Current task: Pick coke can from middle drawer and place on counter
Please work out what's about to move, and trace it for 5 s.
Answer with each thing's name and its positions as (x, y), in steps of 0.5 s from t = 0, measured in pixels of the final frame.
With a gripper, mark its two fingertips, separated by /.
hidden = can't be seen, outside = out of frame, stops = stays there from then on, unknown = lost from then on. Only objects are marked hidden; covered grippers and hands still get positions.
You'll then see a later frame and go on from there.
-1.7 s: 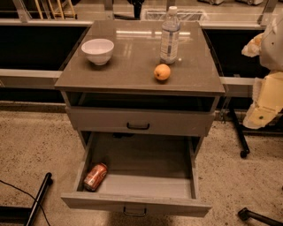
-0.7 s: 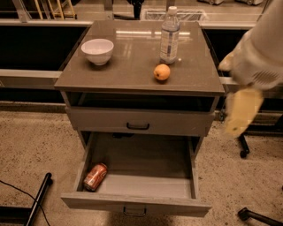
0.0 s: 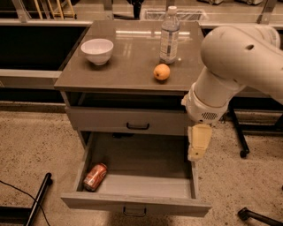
robot gripper with yellow fingers: (182, 103)/(194, 159) (156, 101)/(171, 154) (133, 102)/(151, 153) (113, 107)/(137, 155) (95, 117)/(130, 160) (93, 125)/(132, 162) (92, 134)/(134, 164) (93, 146)/(134, 173) (96, 165)/(136, 185) (94, 164)/(134, 183) (91, 164)/(127, 183)

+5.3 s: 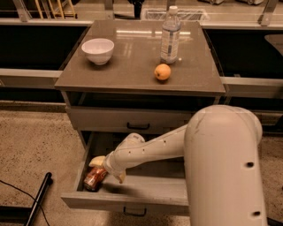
red coke can: (96, 177) (95, 177) (98, 178) (98, 179) (106, 178) (118, 177) (130, 174) (128, 167) (137, 158) (151, 149) (161, 138)
robot gripper with yellow fingers: (89, 166)/(121, 183) (89, 171)/(112, 184) (89, 174)/(107, 184) (90, 175)/(108, 184) (99, 173)/(115, 182) (110, 172)/(125, 180) (121, 170)/(138, 178) (119, 163)/(133, 168) (127, 155)/(141, 157) (140, 147)/(155, 146) (150, 136)/(165, 133)

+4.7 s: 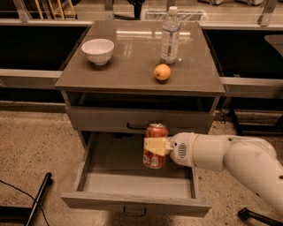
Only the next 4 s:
red coke can: (155, 146) (163, 133) (172, 121) (191, 86) (195, 63) (192, 54) (191, 60) (192, 67) (191, 68)
robot gripper with yellow fingers: (145, 144)/(159, 142) (152, 132)/(168, 129) (160, 120)/(177, 116) (179, 86)/(199, 82) (183, 64)/(203, 59) (180, 57)/(202, 49) (180, 63)/(201, 55) (178, 71)/(202, 63) (170, 76)/(207, 64)

